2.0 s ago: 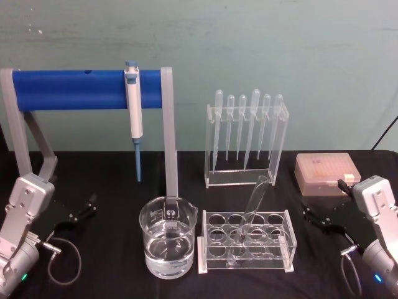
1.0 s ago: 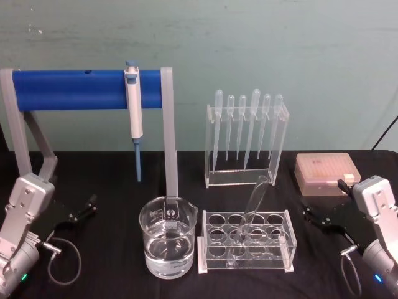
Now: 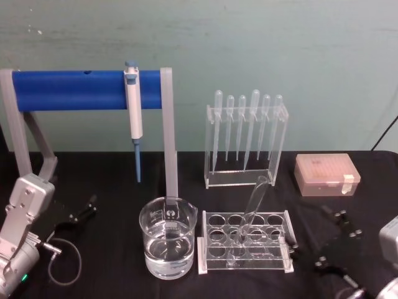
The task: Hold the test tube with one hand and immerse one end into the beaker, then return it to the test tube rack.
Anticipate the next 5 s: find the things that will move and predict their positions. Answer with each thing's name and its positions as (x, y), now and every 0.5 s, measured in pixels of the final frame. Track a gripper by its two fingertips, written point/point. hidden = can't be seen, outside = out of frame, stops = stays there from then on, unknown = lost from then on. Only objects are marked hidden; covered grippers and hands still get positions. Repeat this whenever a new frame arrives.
glass test tube: (248, 221) (248, 221) (248, 221) (248, 221) (248, 221) (248, 207) (243, 181) (229, 162) (201, 177) (172, 192) (169, 213)
robot's right gripper: (285, 237)/(320, 210) (246, 205)/(280, 189) (234, 196)/(265, 188) (239, 194)/(256, 190) (245, 191)/(252, 189) (242, 179)/(250, 175) (235, 155)/(243, 150) (214, 129)/(222, 123) (163, 136)/(171, 129) (152, 167)/(160, 160) (154, 195)/(162, 189)

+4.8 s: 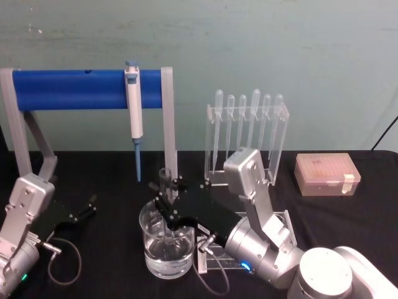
glass test tube: (167, 208) (171, 221) (170, 219) stops
robot's right gripper: (153, 187)/(160, 180) (157, 201)/(165, 194) (155, 201)/(163, 194) (154, 197)/(162, 190) stops

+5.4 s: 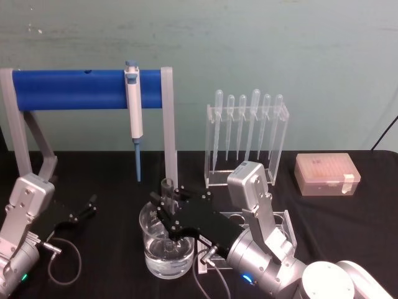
glass test tube: (169, 217) (169, 217) (169, 217) (169, 217) (169, 217) (169, 217) (169, 217) (168, 216) (169, 196) (173, 161) (193, 154)
robot's right gripper: (154, 197)/(162, 190) (154, 197)/(162, 190) (154, 197)/(162, 190) (154, 197)/(162, 190) (154, 197)/(162, 190) (154, 197)/(162, 190) (154, 197)/(162, 190) (154, 196)/(162, 189) (151, 175)/(159, 168) (156, 130)/(165, 123) (188, 117)/(198, 111)

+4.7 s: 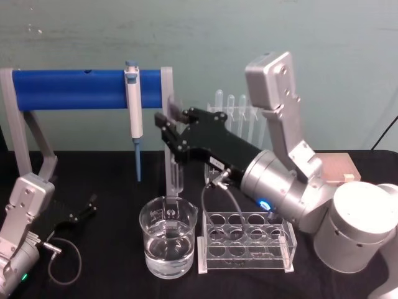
glass test tube: (176, 146) (205, 160) (234, 175) (240, 185) (239, 193) (239, 199) (239, 201) (239, 201) (240, 207) (240, 214) (238, 220)
robot's right gripper: (160, 118)/(169, 112) (216, 124)/(226, 118) (230, 149)/(239, 144) (229, 161)/(238, 157) (228, 166)/(237, 162) (228, 175)/(237, 170) (228, 176)/(237, 172) (228, 176)/(237, 171) (227, 180)/(236, 176) (228, 191)/(237, 186) (229, 196)/(238, 191)

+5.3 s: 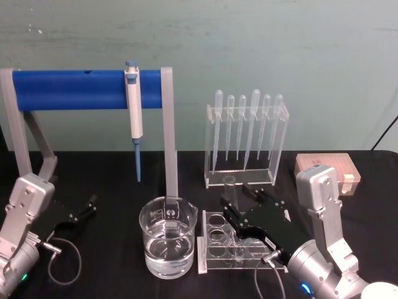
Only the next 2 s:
robot's right gripper: (224, 199)/(243, 189) (223, 196)/(259, 177) (289, 187)/(329, 175) (307, 202)/(347, 191) (304, 197)/(344, 185)

